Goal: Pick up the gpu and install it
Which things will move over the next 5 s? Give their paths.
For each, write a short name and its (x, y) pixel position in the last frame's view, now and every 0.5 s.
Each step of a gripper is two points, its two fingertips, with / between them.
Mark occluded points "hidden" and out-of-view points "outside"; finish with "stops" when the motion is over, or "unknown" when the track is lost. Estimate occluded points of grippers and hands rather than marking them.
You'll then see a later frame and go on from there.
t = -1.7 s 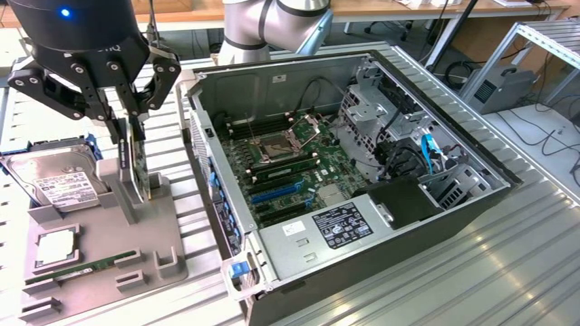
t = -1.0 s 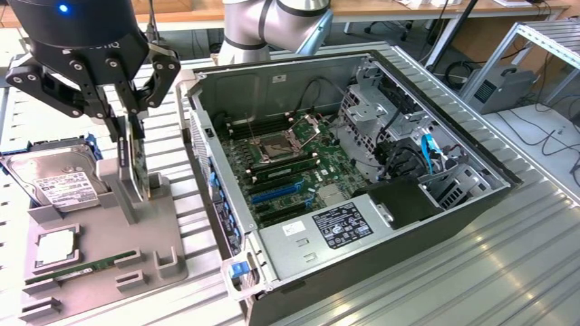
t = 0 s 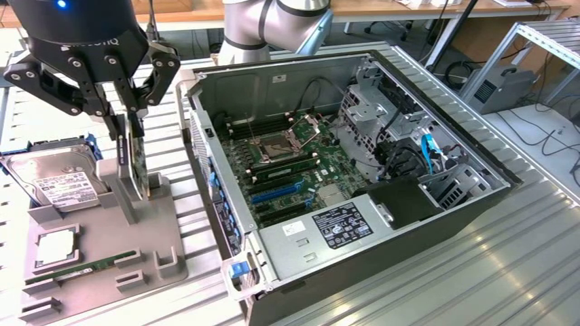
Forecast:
graphics card: (132, 155) (133, 154) (135, 153) (140, 152) (144, 151) (148, 149) (153, 148) (157, 147) (161, 146) (165, 145) (169, 144)
gripper: (138, 131)/(121, 134) (138, 131)/(121, 134) (140, 131)/(123, 133) (144, 130)/(127, 132) (148, 129)/(132, 132) (154, 128)/(137, 131) (158, 127)/(142, 130) (162, 127)/(146, 129) (168, 126)/(152, 128) (172, 125)/(156, 127) (175, 124)/(159, 127)

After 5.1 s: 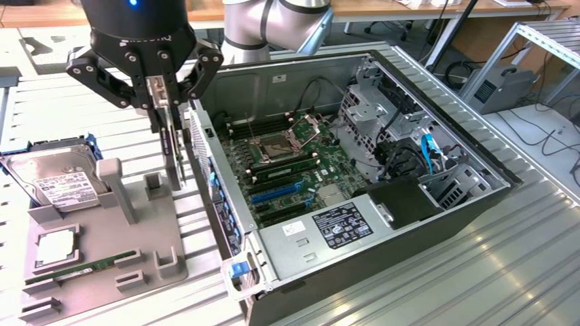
graphics card: (169, 144) (173, 143) (176, 142) (179, 141) (183, 141) (186, 140) (190, 140) (194, 139) (199, 138) (204, 137) (208, 136)
gripper: (176, 124)/(160, 127) (179, 124)/(163, 126) (182, 123)/(166, 125) (185, 123)/(169, 125) (188, 122)/(173, 124) (191, 122)/(176, 124) (194, 121)/(179, 123) (199, 120)/(184, 122) (203, 119)/(188, 122) (207, 119)/(192, 121) (211, 118)/(196, 120)

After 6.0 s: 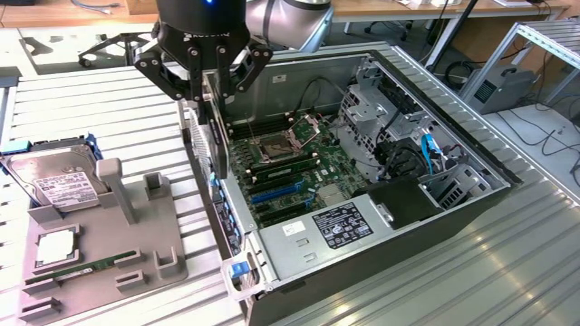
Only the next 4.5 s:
graphics card: (217, 135) (221, 134) (227, 133) (234, 132) (241, 131) (250, 129) (260, 128) (271, 127) (277, 126) (282, 125)
gripper: (219, 117)/(205, 119) (224, 116)/(210, 118) (228, 115)/(214, 117) (231, 115)/(218, 117) (236, 114)/(223, 116) (249, 112)/(236, 114) (259, 111)/(246, 113) (273, 110)/(260, 112) (277, 109)/(264, 111) (282, 108)/(269, 110)

